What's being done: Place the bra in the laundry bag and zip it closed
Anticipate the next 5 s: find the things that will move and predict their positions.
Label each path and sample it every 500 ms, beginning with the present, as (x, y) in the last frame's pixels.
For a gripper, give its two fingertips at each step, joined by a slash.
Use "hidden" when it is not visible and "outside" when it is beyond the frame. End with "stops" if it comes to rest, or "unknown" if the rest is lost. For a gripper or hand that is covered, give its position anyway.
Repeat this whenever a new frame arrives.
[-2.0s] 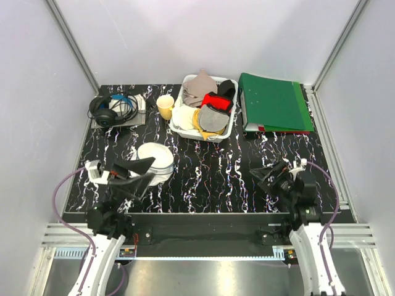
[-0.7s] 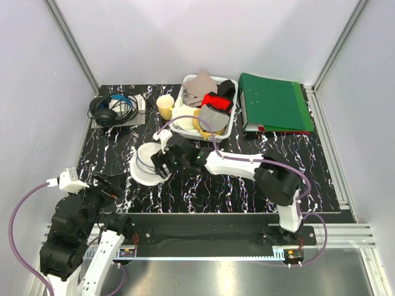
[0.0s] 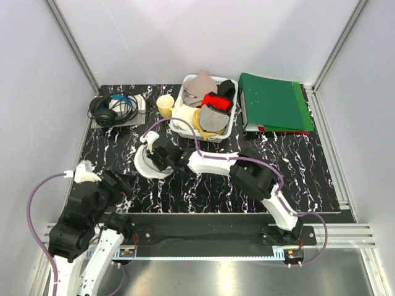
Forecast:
white mesh laundry bag: (154, 160) (146, 184) (154, 197) (160, 186) (161, 179) (154, 173) (151, 172) (147, 172) stops
robot's left gripper: (119, 187)/(135, 176) (130, 187)/(146, 176) (134, 190)/(149, 178) (136, 196)/(150, 183) (143, 196)/(146, 193) (137, 164)/(137, 164) (129, 164)/(129, 164) (115, 168)/(132, 158) (141, 158)/(154, 153) (160, 166)/(171, 163) (160, 166)/(173, 164)
robot's right gripper: (155, 162)/(155, 162) (158, 163)/(158, 163) (172, 171)/(172, 171) (175, 156)/(175, 156) (175, 151)/(175, 151) (179, 155)/(179, 155) (178, 153)/(184, 152) (195, 109)/(212, 108) (203, 118)/(214, 116) (206, 117)/(221, 114) (209, 97)/(224, 95)

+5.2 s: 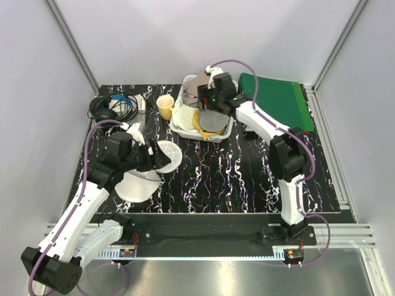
pale cream bra: (185, 117) (185, 117) (185, 117) (184, 117) (186, 111) (220, 138) (255, 165) (227, 189) (224, 188) (223, 188) (224, 192)
robot's left gripper: (157, 162)/(170, 160) (155, 162)/(169, 161) (143, 161)/(158, 156) (141, 161)/(157, 156) (143, 161)/(158, 157) (151, 162)/(165, 158) (164, 166)/(175, 163) (169, 179)/(180, 174) (190, 193)/(203, 189) (200, 196)/(212, 192) (200, 196)/(213, 191)
robot's right gripper: (198, 105)/(211, 103) (189, 115)/(197, 113) (173, 121)/(185, 116) (181, 117)/(181, 117) (184, 97)/(184, 97) (223, 121)/(223, 121) (254, 144)/(254, 144) (201, 175)/(213, 177) (229, 166)/(241, 171) (233, 179)/(237, 180) (233, 184)/(233, 184)

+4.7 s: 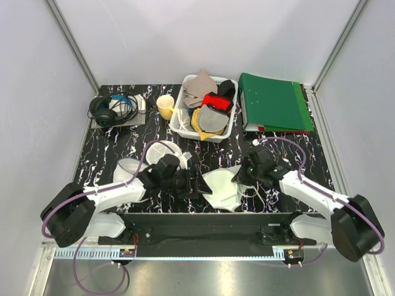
pale cream bra: (223, 189) (225, 195) (225, 196) (217, 192) (199, 184) (203, 183) (214, 185) (209, 187) (209, 185) stops
robot's left gripper: (199, 196)/(212, 192) (201, 199)/(215, 194) (198, 200)/(212, 195) (204, 189)/(204, 189) (183, 178)/(183, 178) (198, 174)/(198, 174) (201, 180)/(201, 180) (197, 181)/(197, 181) (197, 177)/(197, 177) stops
robot's right gripper: (233, 180)/(233, 180) (235, 199)/(235, 199) (235, 200)/(235, 200) (229, 191)/(241, 198) (224, 173)/(240, 178) (240, 167)/(251, 181) (235, 167)/(252, 173) (212, 176)/(225, 173) (214, 180)/(225, 175) (222, 180)/(234, 174) (214, 182)/(224, 176)

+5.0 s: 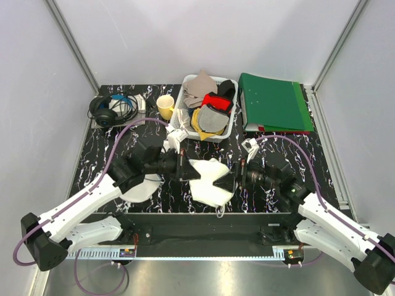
white mesh laundry bag: (147, 172) (147, 172) (147, 172) (147, 172) (147, 172) (147, 172) (147, 172) (146, 171) (139, 169) (162, 181) (187, 183)
pale cream bra: (211, 183) (213, 178) (214, 178) (215, 176) (219, 176) (221, 178) (222, 179) (222, 180) (221, 181) (220, 184) (216, 190)
robot's left gripper: (200, 176)/(200, 176) (203, 171)/(203, 171) (195, 169)/(203, 171) (134, 177)/(154, 168) (148, 153)/(164, 152) (146, 148)/(156, 145) (146, 147)/(156, 144) (150, 146)/(150, 146) (136, 134)/(136, 134) (165, 153)/(165, 153) (200, 153)/(200, 153)
robot's right gripper: (214, 183)/(223, 176) (211, 182)/(216, 177) (212, 178)/(212, 178) (216, 173)/(216, 173) (219, 175)/(219, 175) (222, 178)/(222, 178) (222, 179)/(222, 179) (222, 179)/(222, 179) (221, 181)/(221, 181) (220, 183)/(220, 183) (215, 192)/(215, 192)

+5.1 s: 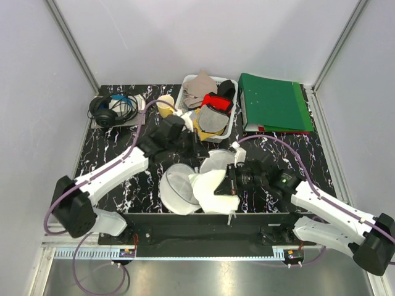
white mesh laundry bag: (194, 183) (200, 186) (201, 186) (201, 186) (201, 186) (200, 186) (197, 186) (194, 187) (194, 188) (198, 192) (206, 198)
pale cream bra: (215, 192) (219, 179) (221, 160) (204, 155) (201, 157) (204, 163) (195, 178) (186, 189) (183, 189) (185, 190) (191, 193)
robot's left gripper: (208, 154)/(208, 154) (176, 156)/(193, 157) (171, 176)/(187, 174) (175, 177)/(186, 175) (173, 176)/(189, 174) (182, 176)/(185, 175) (184, 175)/(184, 175) (181, 177)/(189, 177) (155, 177)/(155, 177) (161, 184)/(161, 184) (174, 180)/(174, 180)
robot's right gripper: (216, 192)/(216, 192) (221, 190)/(221, 190) (225, 160)/(225, 160) (205, 152)/(205, 152) (202, 157)/(202, 157) (206, 166)/(206, 166) (195, 179)/(195, 179) (184, 190)/(184, 190) (183, 190)/(183, 190) (180, 190)/(180, 190) (177, 191)/(177, 191)

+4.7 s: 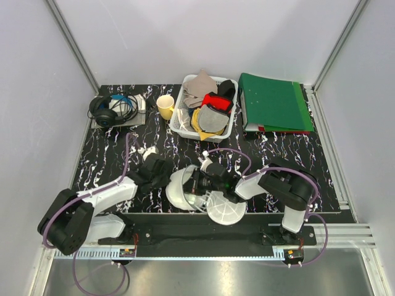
white mesh laundry bag: (206, 197) (207, 199) (215, 198) (229, 198) (232, 198) (232, 198) (233, 197) (233, 197) (213, 194) (202, 193) (200, 193)
pale cream bra: (189, 191) (193, 194) (200, 192) (211, 190) (217, 189) (220, 187) (221, 186) (222, 186) (204, 180) (195, 176) (194, 176)
robot's left gripper: (169, 180)/(169, 180) (172, 181)/(172, 181) (165, 185)/(168, 184) (167, 175)/(171, 174) (173, 173)/(183, 173) (187, 178)/(198, 181) (221, 193)/(230, 199) (228, 196)/(236, 200) (194, 190)/(201, 190) (184, 187)/(194, 186) (191, 186)/(200, 188)
robot's right gripper: (179, 190)/(179, 190) (178, 192)/(179, 192) (186, 192)/(197, 193) (200, 191)/(217, 191) (200, 189)/(217, 192) (216, 189)/(233, 193) (246, 190)/(261, 202) (244, 200)/(260, 210) (221, 197)/(239, 202) (213, 198)/(230, 203) (214, 218)/(229, 221)

